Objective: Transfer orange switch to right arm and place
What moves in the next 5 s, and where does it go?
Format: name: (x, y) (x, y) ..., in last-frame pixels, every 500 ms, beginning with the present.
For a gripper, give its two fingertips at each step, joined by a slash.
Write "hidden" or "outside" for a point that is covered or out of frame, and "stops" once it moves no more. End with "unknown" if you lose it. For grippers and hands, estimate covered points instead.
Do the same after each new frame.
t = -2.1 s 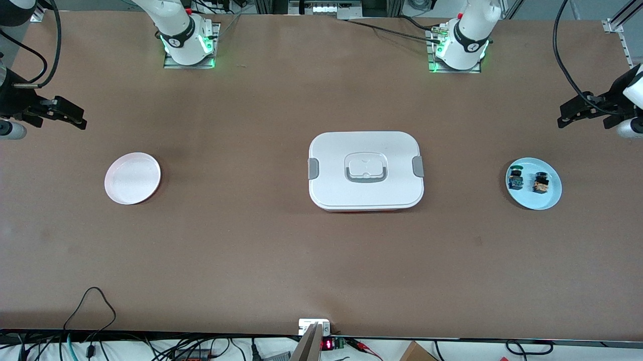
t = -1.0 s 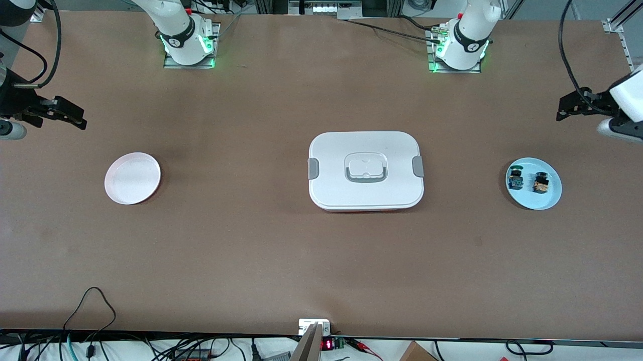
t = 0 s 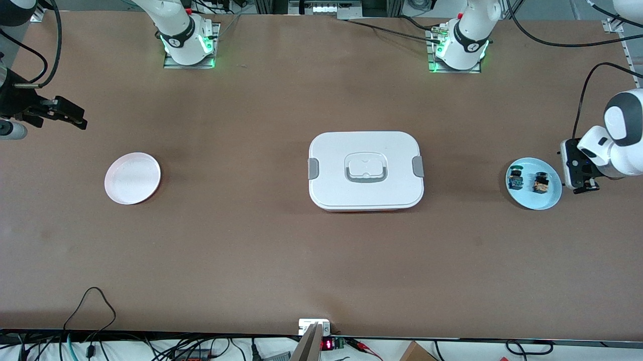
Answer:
orange switch: (541, 183) (541, 183) (541, 183) (541, 183) (541, 183) (540, 186) (538, 184) (535, 183) (461, 160) (372, 130) (305, 117)
robot's left gripper: (560, 155)/(565, 183) (548, 165)/(548, 192) (545, 172)/(543, 197) (545, 172)/(544, 196) (542, 174)/(540, 198) (541, 181)/(539, 198) (546, 184)/(544, 202) (535, 171)/(533, 193) (459, 146)/(453, 173) (373, 113)/(365, 143) (304, 99)/(298, 130)
robot's right gripper: (39, 124)/(80, 126) (39, 124)/(80, 126) (39, 124)/(80, 126) (39, 124)/(80, 126) (39, 124)/(80, 126) (39, 124)/(80, 126) (43, 124)/(83, 126) (45, 125)/(85, 126) (37, 125)/(77, 127) (38, 124)/(78, 126) (87, 123)/(117, 119)

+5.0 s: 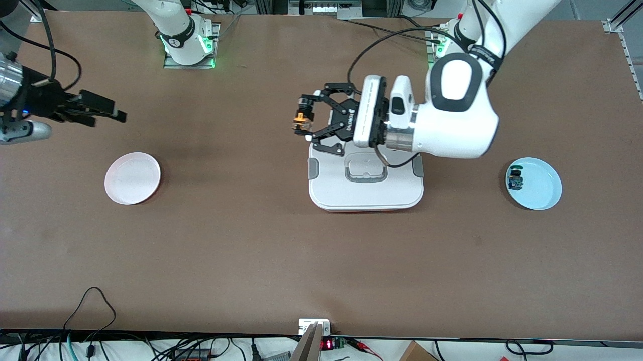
orange switch: (302, 116) (289, 116) (278, 116) stops
robot's left gripper: (302, 99)/(296, 130) (276, 96)/(272, 127) (277, 99)/(274, 130) (277, 100)/(274, 131) (277, 100)/(274, 132) (278, 101)/(275, 133) (278, 101)/(275, 133) (278, 101)/(275, 133) (278, 101)/(275, 133) (277, 101)/(275, 133) (287, 102)/(285, 144)
robot's right gripper: (92, 123)/(120, 119) (160, 118)/(172, 111) (186, 117)/(188, 108) (217, 130)/(208, 127) (251, 133)/(240, 137) (276, 114)/(269, 117) (282, 112)/(272, 116) (284, 113)/(274, 118) (290, 112)/(281, 116) stops

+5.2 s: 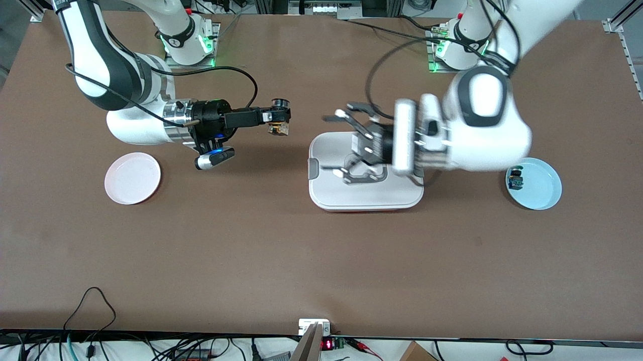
orange switch: (279, 117) (270, 123) (255, 127) (226, 130) (188, 135) hidden hidden hidden (133, 173) stops
robot's left gripper: (326, 123)/(324, 167) (453, 188)/(456, 230) (539, 221)/(556, 262) outside outside (559, 111)/(606, 118) (551, 118)/(595, 121) (550, 121)/(594, 124) (529, 128)/(571, 135) (534, 133)/(576, 136) (541, 136)/(582, 138)
robot's right gripper: (289, 112)/(284, 114) (280, 119)/(274, 121) (261, 125)/(261, 124) (232, 126)/(239, 123) (186, 136)/(197, 128) (136, 156)/(146, 145) (108, 169)/(115, 156) (113, 177)/(118, 164) (120, 183)/(125, 171) (125, 184)/(130, 173) (122, 189)/(133, 169)

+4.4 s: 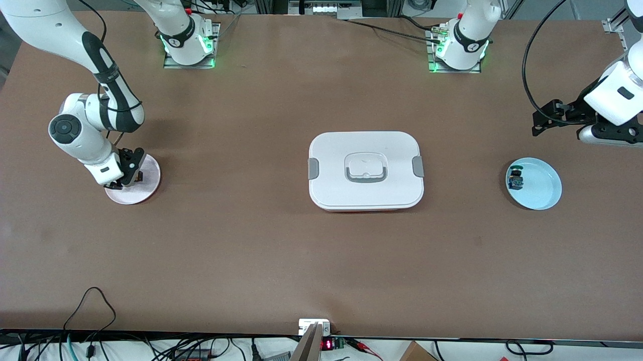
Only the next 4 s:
robot's right gripper: (125, 184)/(130, 173) (123, 187)/(132, 169) (113, 195)/(132, 172) (106, 188)/(130, 169) (104, 164)/(132, 157) (85, 146)/(120, 144) (48, 146)/(83, 148) (51, 144)/(91, 145) (49, 143)/(89, 145)

